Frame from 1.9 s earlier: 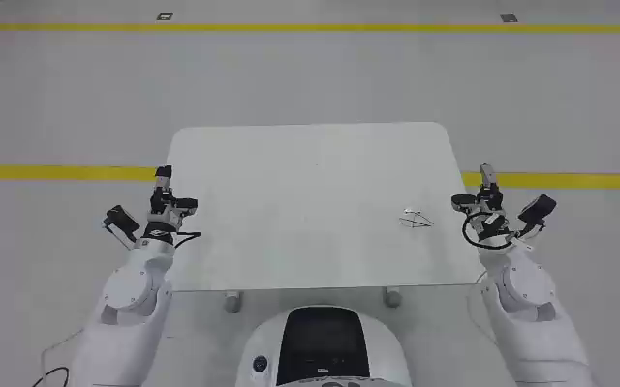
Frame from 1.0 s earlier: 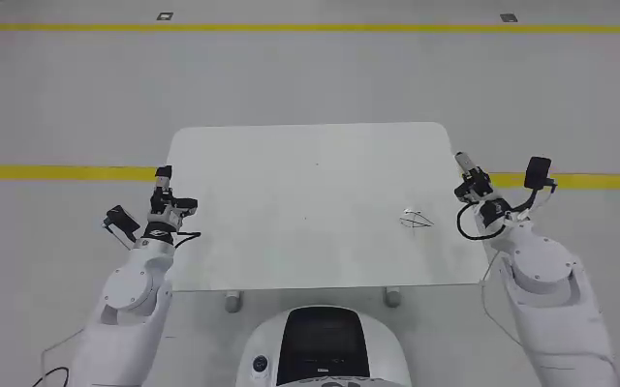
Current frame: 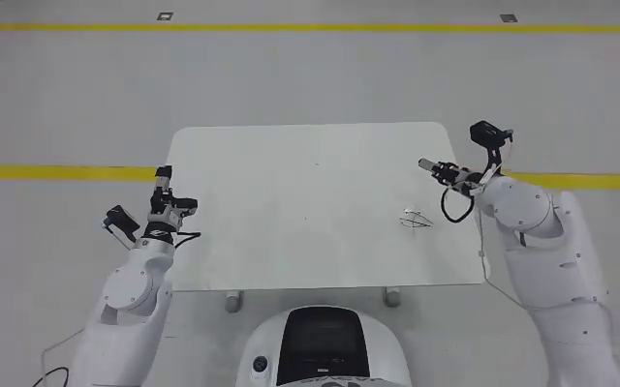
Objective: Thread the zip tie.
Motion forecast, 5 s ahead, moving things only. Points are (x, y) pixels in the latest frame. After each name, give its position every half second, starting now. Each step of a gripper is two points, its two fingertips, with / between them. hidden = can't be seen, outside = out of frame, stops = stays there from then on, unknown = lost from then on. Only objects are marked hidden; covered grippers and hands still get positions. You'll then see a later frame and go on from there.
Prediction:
robot's right gripper: (416, 161)/(457, 179) (402, 170)/(446, 184) (398, 173)/(444, 185) (393, 194)/(440, 205) (394, 199)/(441, 209) (392, 204)/(439, 215) (399, 211)/(446, 206) (401, 216)/(444, 202) (408, 225)/(445, 196) (403, 232)/(437, 201) (403, 231)/(436, 199)

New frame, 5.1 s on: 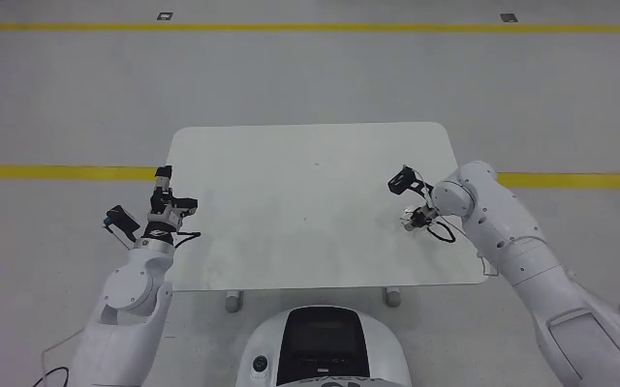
robot's right gripper: (404, 231)/(437, 199) (405, 225)/(440, 195) (409, 226)/(436, 202) (415, 220)/(423, 213) (412, 220)/(416, 216) (412, 221)/(414, 219) (410, 222)/(414, 218) (409, 223)/(414, 217) (408, 226)/(415, 219) (412, 221)/(413, 221) (415, 212)/(416, 212)

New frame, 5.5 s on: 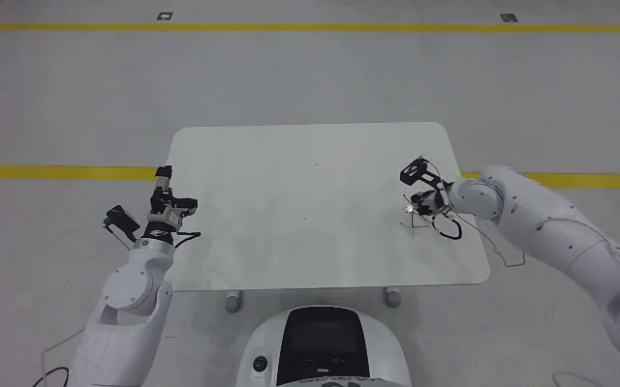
black zip tie: (416, 209) (406, 207) (397, 206) (394, 207) (394, 201) (393, 195) (392, 195) (389, 196) (384, 198) (377, 202) (369, 204)
robot's left gripper: (188, 200)/(165, 167) (188, 200)/(165, 167) (188, 200)/(165, 167) (188, 200)/(165, 167) (188, 200)/(165, 167) (188, 200)/(165, 167) (206, 197)/(191, 165) (223, 200)/(223, 169) (269, 212)/(283, 189) (296, 219)/(305, 197) (310, 228)/(318, 204)
robot's right gripper: (411, 207)/(411, 207) (408, 207)/(408, 207) (389, 199)/(390, 199) (393, 206)/(393, 206) (394, 193)/(394, 193) (394, 191)/(394, 191) (393, 191)/(393, 192) (394, 193)/(394, 193) (384, 197)/(384, 197) (377, 198)/(377, 199) (372, 199)/(372, 200)

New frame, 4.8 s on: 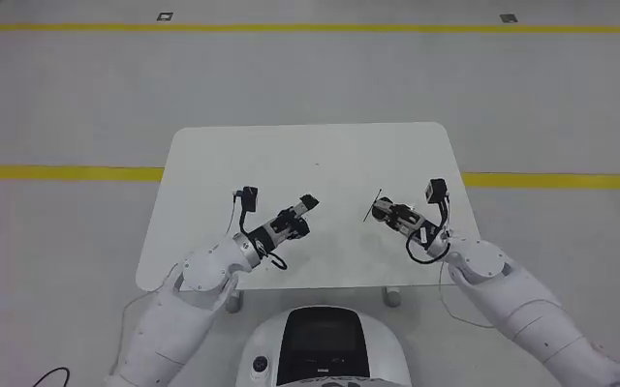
black zip tie: (372, 205) (365, 202) (358, 199) (359, 198) (360, 196) (359, 196) stops
robot's left gripper: (303, 222)/(313, 199) (331, 238)/(337, 212) (335, 233)/(340, 207) (338, 223)/(342, 198) (339, 219)/(345, 197) (339, 217)/(345, 197) (342, 219)/(350, 198) (347, 215)/(353, 201) (347, 212)/(351, 201) (349, 207)/(350, 205) (348, 207)/(349, 204)
robot's right gripper: (372, 201)/(372, 202) (363, 200)/(363, 200) (358, 196)/(358, 196) (358, 193)/(358, 193) (358, 193)/(358, 193) (361, 191)/(361, 191) (358, 196)/(358, 197) stops

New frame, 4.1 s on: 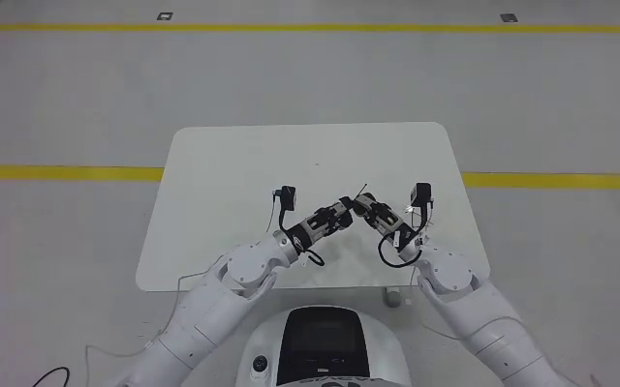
black zip tie: (356, 199) (356, 199) (356, 199) (356, 198) (354, 199) (351, 200) (346, 203) (339, 213) (338, 227) (346, 235) (352, 239)
robot's left gripper: (347, 211)/(351, 201) (349, 207)/(349, 205) (347, 207)/(349, 203) (347, 209)/(350, 202) (348, 208)/(350, 204) (349, 206)/(349, 206) (342, 209)/(342, 209) (333, 215)/(333, 215) (331, 232)/(331, 232) (340, 240)/(340, 240) (343, 243)/(343, 243)
robot's right gripper: (355, 195)/(355, 196) (355, 195)/(355, 195) (355, 195)/(355, 195) (356, 195)/(356, 195) (355, 196)/(355, 196) (355, 195)/(355, 196) (375, 187)/(363, 210) (392, 191)/(371, 221) (392, 208)/(370, 239) (390, 211)/(368, 239) (381, 217)/(364, 244)

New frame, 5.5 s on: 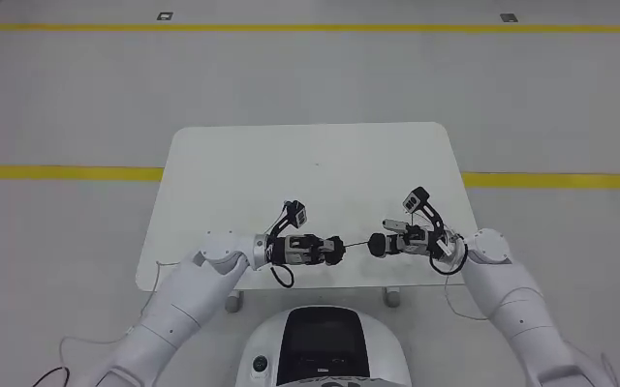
robot's left gripper: (344, 248)/(344, 248) (345, 248)/(345, 248) (345, 247)/(345, 247) (345, 247)/(345, 247) (345, 247)/(345, 247) (345, 247)/(345, 247) (345, 247)/(345, 247) (345, 247)/(345, 247) (345, 247)/(345, 247) (341, 257)/(343, 237) (336, 261)/(338, 231)
robot's right gripper: (385, 222)/(368, 246) (386, 219)/(365, 245) (376, 227)/(365, 242) (372, 234)/(366, 243) (371, 239)/(371, 239) (372, 236)/(372, 237) (372, 234)/(371, 236) (372, 233)/(370, 235) (371, 234)/(371, 235) stops

